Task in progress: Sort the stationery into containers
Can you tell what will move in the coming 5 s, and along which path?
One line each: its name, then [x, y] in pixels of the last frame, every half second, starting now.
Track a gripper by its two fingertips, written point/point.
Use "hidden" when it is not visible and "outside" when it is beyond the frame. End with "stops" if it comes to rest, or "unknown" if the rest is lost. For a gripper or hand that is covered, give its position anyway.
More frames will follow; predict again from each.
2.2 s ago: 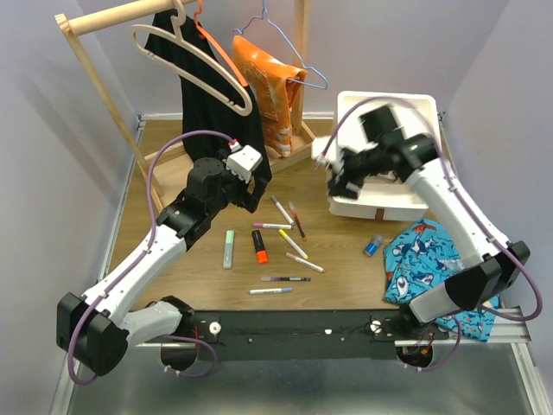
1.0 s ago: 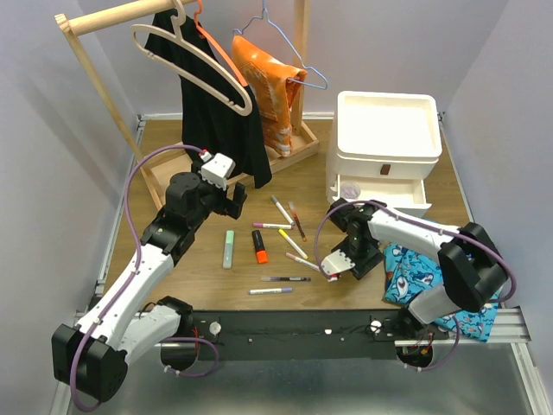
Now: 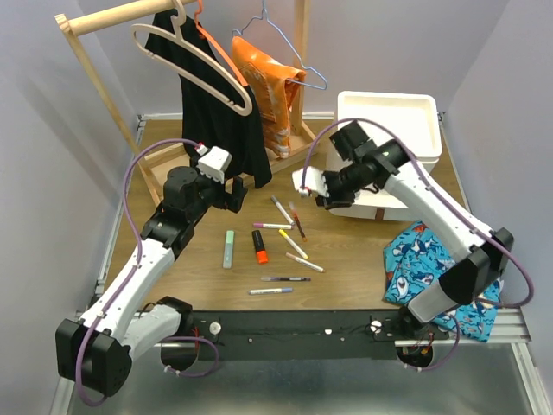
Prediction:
white drawer with brown tab: [379, 195] [379, 195] [379, 195] [379, 195] [379, 195] [379, 194] [379, 189] [380, 176] [380, 167] stops
robot's left gripper: [219, 175]/[246, 187] [225, 159]/[252, 172] [228, 159]/[254, 171] [230, 156]/[257, 168] [230, 159]/[256, 172] stops
robot's right gripper: [325, 209]/[323, 199] [343, 195]/[347, 186] [363, 188]/[370, 181] [368, 184]/[381, 174] [373, 218]/[374, 217] [373, 219]/[373, 219] [375, 207]/[375, 207] [378, 187]/[378, 187] [373, 178]/[373, 178] [373, 172]/[374, 171] [367, 208]/[367, 208]

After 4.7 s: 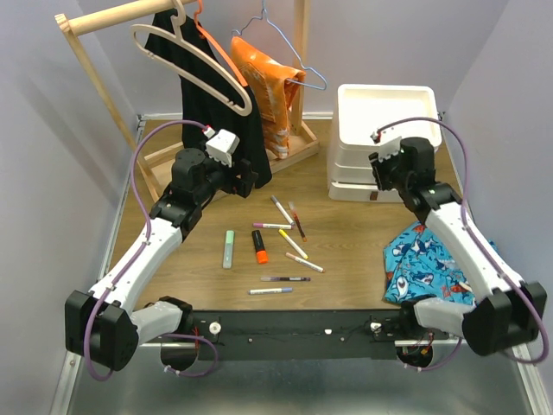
white drawer with brown tab: [385, 148] [385, 148] [385, 148] [385, 148] [385, 148] [385, 148] [385, 148] [385, 148] [386, 149] [387, 160] [388, 173]
robot's right gripper: [373, 173]/[382, 168] [365, 219]/[365, 219] [366, 201]/[366, 201] [368, 192]/[368, 192] [370, 190]/[370, 190] [367, 185]/[386, 179] [382, 174]/[398, 176] [382, 162]/[397, 163] [387, 161]/[389, 161] [392, 174]/[392, 174] [390, 200]/[394, 200]

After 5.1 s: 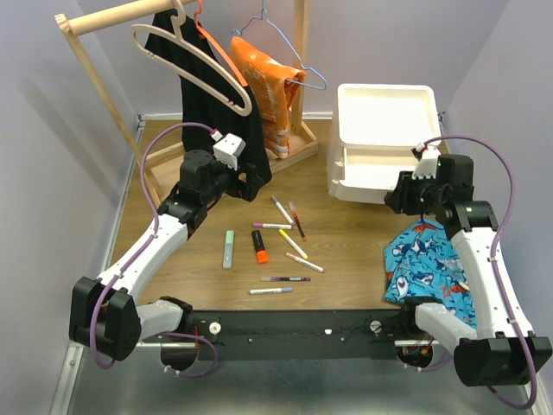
white marker with pink cap: [272, 226] [272, 226] [272, 226] [272, 226] [273, 227] [283, 207] [326, 165] [370, 154] [372, 173] stops
robot's left gripper: [239, 168]/[264, 181] [272, 206]/[278, 230] [271, 218]/[271, 234] [276, 218]/[275, 232] [276, 223]/[275, 231] [276, 230]/[276, 230] [334, 150]/[334, 150] [380, 156]/[380, 156] [372, 136]/[377, 160] [290, 206]/[288, 223] [287, 236]/[284, 247]
robot's right gripper: [386, 201]/[396, 200] [374, 218]/[397, 202] [391, 173]/[423, 161] [416, 144]/[455, 140] [421, 137]/[461, 135] [423, 132]/[463, 131] [427, 135]/[467, 137] [434, 133]/[474, 136] [436, 136]/[477, 140] [425, 149]/[465, 150] [416, 157]/[453, 155]

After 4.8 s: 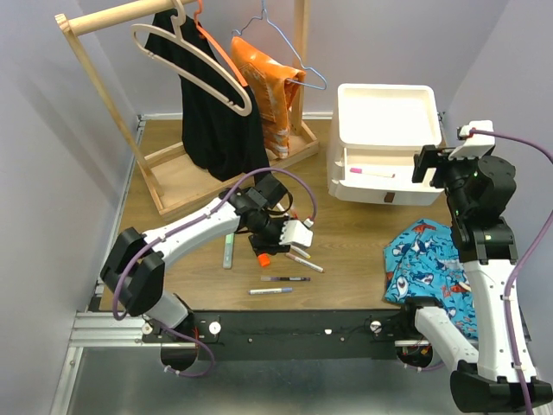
white marker with yellow cap: [293, 246] [293, 246] [293, 246] [297, 244] [330, 194] [375, 163] [371, 174] stops
robot's left gripper: [278, 241]/[275, 254] [297, 234]/[294, 241] [295, 242]/[292, 249] [295, 248]/[295, 248] [324, 193]/[324, 193] [380, 159]/[380, 159] [379, 145]/[381, 164] [309, 216]/[306, 229] [301, 250]/[298, 259] [308, 260]/[306, 269] [312, 263]/[312, 263]
robot's right gripper: [418, 154]/[455, 153] [416, 160]/[453, 158] [415, 161]/[452, 158] [414, 162]/[451, 159] [422, 159]/[460, 160] [425, 156]/[463, 158] [430, 158]/[468, 161] [416, 167]/[452, 167] [400, 176]/[433, 171] stops

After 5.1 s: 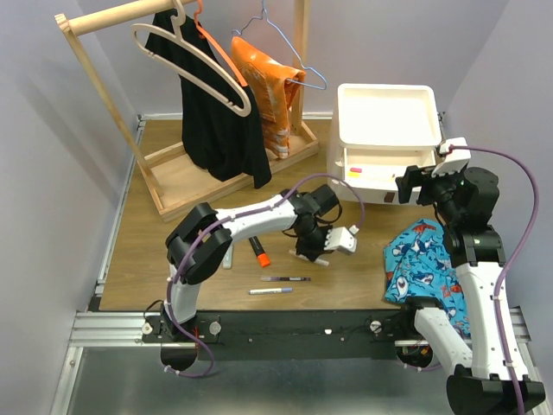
white marker with peach cap: [308, 258] [370, 182] [377, 179] stops
dark purple pen: [286, 278] [286, 278] [286, 278] [286, 278] [286, 278] [286, 278] [286, 278] [289, 274] [323, 187] [365, 147] [381, 176]
robot's left gripper: [314, 260]/[314, 260] [372, 181]/[372, 181] [392, 168]/[392, 168] [386, 148]/[386, 165] [313, 191]/[312, 206] [284, 260]/[284, 271] [296, 267]/[298, 276] [302, 280]/[302, 280] [333, 199]/[333, 199] [389, 121]/[389, 121] [388, 139]/[394, 155]
robot's right gripper: [398, 177]/[431, 172] [404, 175]/[438, 172] [409, 173]/[443, 173] [409, 173]/[444, 172] [410, 173]/[444, 172] [402, 178]/[434, 176] [402, 177]/[435, 176] [403, 178]/[435, 177] [405, 178]/[439, 177] [407, 182]/[441, 181] [411, 181]/[445, 181]

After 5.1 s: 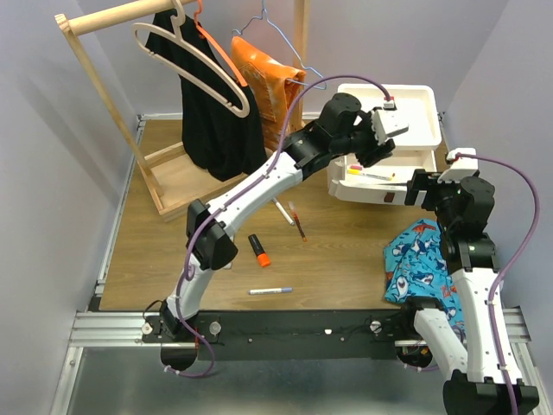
white marker with blue cap: [270, 290] [270, 290] [270, 290] [271, 290] [299, 244] [335, 182] hidden [368, 181] stops
robot's left gripper: [384, 134]/[390, 152] [298, 219]/[299, 232] [272, 278]/[273, 290] [277, 286]/[277, 296] [295, 265]/[295, 265] [371, 167]/[371, 167] [386, 161]/[387, 166] [351, 151]/[354, 170] [269, 203]/[273, 212] [249, 238]/[259, 248] [253, 239]/[268, 249]
robot's right gripper: [411, 181]/[445, 181] [410, 181]/[445, 181] [402, 184]/[435, 181] [400, 183]/[432, 180] [401, 182]/[434, 179] [407, 179]/[440, 178] [409, 178]/[444, 178] [410, 178]/[445, 178] [407, 180]/[441, 179] stops

